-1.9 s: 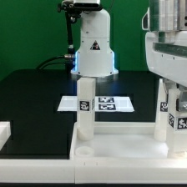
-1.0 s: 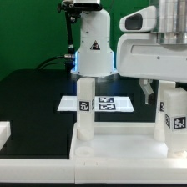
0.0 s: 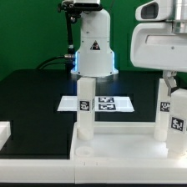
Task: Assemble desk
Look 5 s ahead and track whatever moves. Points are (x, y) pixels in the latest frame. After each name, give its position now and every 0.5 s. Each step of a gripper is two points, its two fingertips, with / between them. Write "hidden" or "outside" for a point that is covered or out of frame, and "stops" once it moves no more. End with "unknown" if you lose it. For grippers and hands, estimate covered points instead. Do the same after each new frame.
gripper: (178, 97)/outside outside (181, 98)/outside (171, 98)/outside (166, 101)/outside (175, 101)/outside (181, 101)/outside (168, 101)/outside (157, 102)/outside (165, 99)/outside (171, 99)/outside

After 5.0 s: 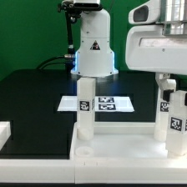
white desk leg: (179, 124) (180, 125) (182, 126) (180, 125) (180, 125) (180, 125) (182, 126) (181, 127) stops
gripper: (171, 99)/outside (174, 99)/(179, 102) (184, 99)/(182, 102) (185, 96)/outside (166, 99)/outside (173, 101)/outside (184, 101)/outside (182, 101)/outside (170, 101)/outside (167, 102)/outside (175, 102)/outside

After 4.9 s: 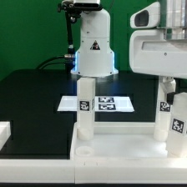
white desk leg: (180, 126) (181, 127) (182, 127) (180, 127) (179, 127) (179, 127) (178, 126) (179, 125) (176, 126) stops
gripper: (174, 102)/outside (176, 102)/(181, 106) (184, 102)/(181, 106) (179, 100)/outside (170, 101)/outside (165, 103)/outside (173, 104)/(185, 107) (178, 104)/(177, 108) (178, 102)/(176, 110) stops

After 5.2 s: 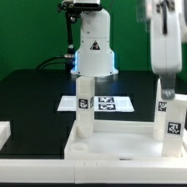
gripper: (167, 88)/(167, 94) (150, 72)/(159, 74) (102, 58)/(129, 53) (85, 61)/(121, 56) (39, 79)/(74, 75) (22, 79)/(56, 74) (13, 77)/(39, 72) outside/(10, 76) outside/(3, 79) outside/(7, 86) outside

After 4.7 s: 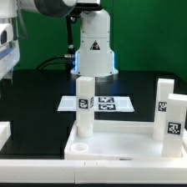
white desk leg: hidden hidden hidden hidden hidden hidden hidden hidden (2, 108) (2, 106) (16, 106)
gripper: outside/(6, 86) outside outside outside outside outside outside outside outside outside (16, 108)/(27, 105)

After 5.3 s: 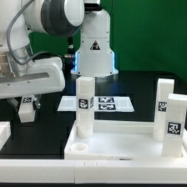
white desk leg: (174, 126) (174, 126) (174, 126) (174, 126) (175, 126) (179, 126) stops
white desk leg: (27, 107) (43, 108) (45, 109) (45, 109) (48, 110) (49, 110) (47, 108) (40, 100) (29, 90) (30, 79) (44, 72)
gripper: (21, 110)/(33, 108) (33, 109)/(44, 111) (35, 110)/(50, 111) (21, 106)/(44, 107) (40, 110)/(63, 112) (38, 108)/(59, 109) (42, 108)/(56, 109) (29, 92)/(39, 92) (23, 86)/(34, 85) (8, 79)/(22, 78) (51, 62)/(69, 62)

